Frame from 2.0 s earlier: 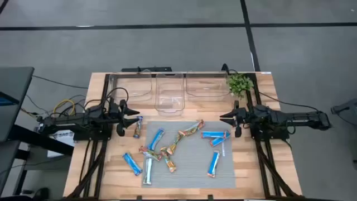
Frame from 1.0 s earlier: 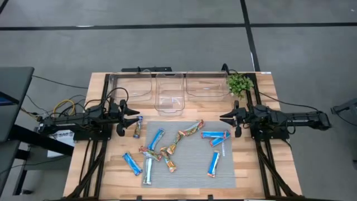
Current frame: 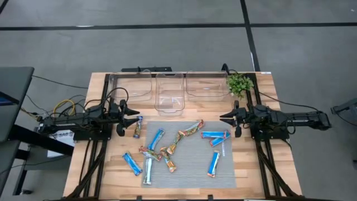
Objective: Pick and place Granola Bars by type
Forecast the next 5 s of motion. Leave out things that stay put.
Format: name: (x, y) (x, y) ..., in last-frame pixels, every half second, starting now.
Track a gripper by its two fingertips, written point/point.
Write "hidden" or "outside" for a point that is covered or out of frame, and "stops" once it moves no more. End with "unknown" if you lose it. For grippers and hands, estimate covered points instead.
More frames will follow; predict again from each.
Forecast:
robot's left gripper: (140, 113)/(140, 119) (140, 117)/(139, 119) (140, 117)/(139, 118) (134, 114)/(138, 116) (137, 120)/(142, 122) (133, 121)/(138, 124) (136, 125)/(141, 128) (134, 125)/(141, 128) (136, 126)/(141, 129) (138, 126)/(140, 127) (145, 126)/(146, 127)

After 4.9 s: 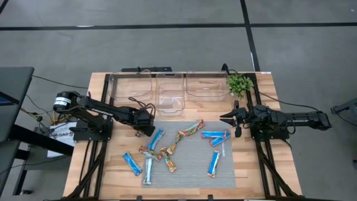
blue granola bar: (140, 126) (152, 119) (157, 113) (150, 98) (139, 80) (133, 78) (134, 80) (139, 84) (144, 88) stops
robot's left gripper: (143, 127)/(144, 127) (156, 122)/(157, 123) (160, 111)/(161, 111) (157, 96)/(158, 96) (137, 78)/(139, 78) (134, 77)/(135, 77) (132, 78)/(136, 77) (132, 78)/(136, 77) (140, 86)/(144, 86) (150, 119)/(152, 121) (137, 153)/(136, 157)

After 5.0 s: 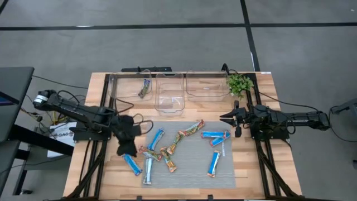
blue granola bar: (132, 164) (132, 164) (132, 164) (132, 164) (132, 164) (132, 164) (134, 165) (144, 157) (152, 132) (151, 103) (143, 87)
robot's left gripper: (137, 153)/(136, 157) (126, 160)/(123, 165) (126, 160)/(122, 165) (133, 160)/(126, 167) (136, 161)/(130, 168) (134, 163)/(131, 167) (135, 165)/(134, 166) (144, 157)/(143, 159) (155, 130)/(154, 132) (157, 107)/(157, 109) (135, 74)/(136, 75)

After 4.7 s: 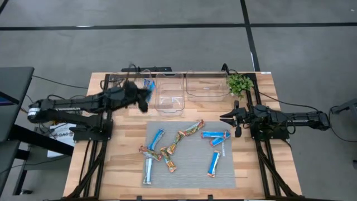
blue granola bar: (150, 91) (139, 84) (131, 79) (135, 86) (136, 90) stops
robot's left gripper: (151, 89)/(152, 90) (130, 72)/(132, 72) (131, 79)/(132, 79) (135, 84)/(138, 85) (135, 84)/(140, 86) (139, 75)/(144, 76) (139, 67)/(143, 69) (155, 96)/(157, 101) (153, 136)/(152, 143) (151, 141)/(150, 148) (148, 135)/(152, 139)

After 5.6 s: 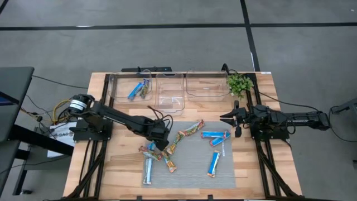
blue granola bar: (156, 139) (156, 139) (156, 140) (156, 140) hidden hidden (141, 69) (133, 74) (130, 81) (129, 87) (129, 89)
robot's left gripper: (156, 135)/(160, 140) (154, 135)/(158, 139) (154, 139)/(158, 142) (157, 140)/(158, 141) (167, 120)/(168, 121) (166, 97)/(167, 97) (146, 72)/(148, 71) (133, 71)/(134, 70) (130, 83)/(131, 83) (128, 85)/(133, 86) (139, 87)/(144, 88)

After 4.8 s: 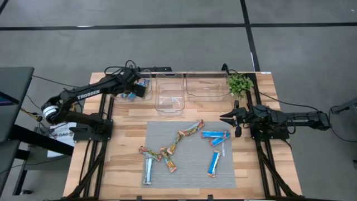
green and orange granola bar: (150, 153) (150, 153) (150, 153) (150, 153) (150, 153) (150, 153) (150, 153) (150, 153) (152, 150) (161, 141) (162, 138)
robot's left gripper: (131, 86)/(136, 88) (154, 89)/(158, 91) (169, 123)/(169, 128) (155, 159)/(151, 165) (150, 153)/(147, 159) (152, 148)/(149, 153) (151, 149)/(149, 154) (148, 153)/(148, 155) (153, 152)/(153, 153) (167, 140)/(166, 141) (166, 136)/(165, 137)

